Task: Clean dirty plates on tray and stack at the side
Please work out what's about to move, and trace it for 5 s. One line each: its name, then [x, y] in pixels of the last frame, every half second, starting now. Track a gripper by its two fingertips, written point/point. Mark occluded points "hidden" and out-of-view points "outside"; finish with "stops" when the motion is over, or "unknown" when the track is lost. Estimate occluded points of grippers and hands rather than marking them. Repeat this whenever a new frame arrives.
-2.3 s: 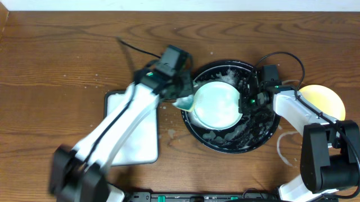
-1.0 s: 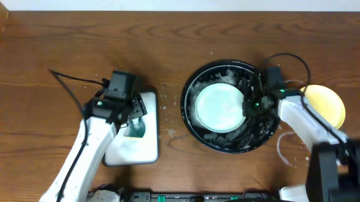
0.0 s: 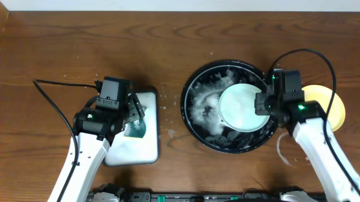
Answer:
pale green plate: [244, 108] [244, 108] [242, 107] [237, 102] [239, 96] [238, 97] [237, 99] [237, 99] [239, 98] stops
robot's right gripper: [261, 100]/[265, 100] [261, 103]/[269, 104] [264, 104]/[264, 104] [262, 99]/[262, 99] [264, 90]/[264, 90] [258, 89]/[258, 89] [250, 91]/[250, 91] [249, 87]/[249, 87] [251, 86]/[251, 86] stops

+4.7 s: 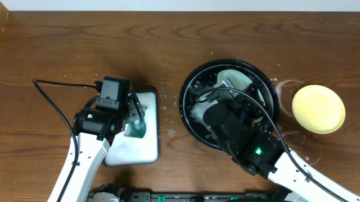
pale green plate: [240, 97] [240, 97] [240, 97] [240, 97] [241, 96] [244, 96] [274, 89] [319, 101] [321, 108] stops
robot's right gripper: [253, 85]/[253, 85] [253, 85]/[253, 85] [253, 85]/[253, 85] [253, 85]/[253, 85] [254, 85]/[254, 85] [260, 88]/[260, 88] [298, 93]/[298, 93] [350, 122]/[350, 122] [323, 90]/[333, 102] [246, 103]/[272, 92] [245, 112]/[272, 100]

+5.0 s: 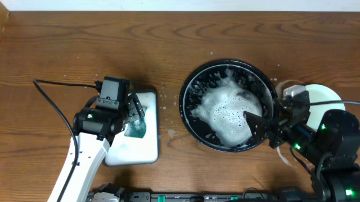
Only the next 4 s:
robot's left gripper: [112, 113]/[135, 105] [112, 113]/[135, 105] [112, 113]/[135, 105] [112, 113]/[135, 105] [110, 114]/[134, 106] [90, 114]/[111, 104] [98, 119]/[116, 111] stops
robot's right gripper: [245, 112]/[272, 100] [255, 130]/[286, 118] [252, 120]/[282, 112] stops

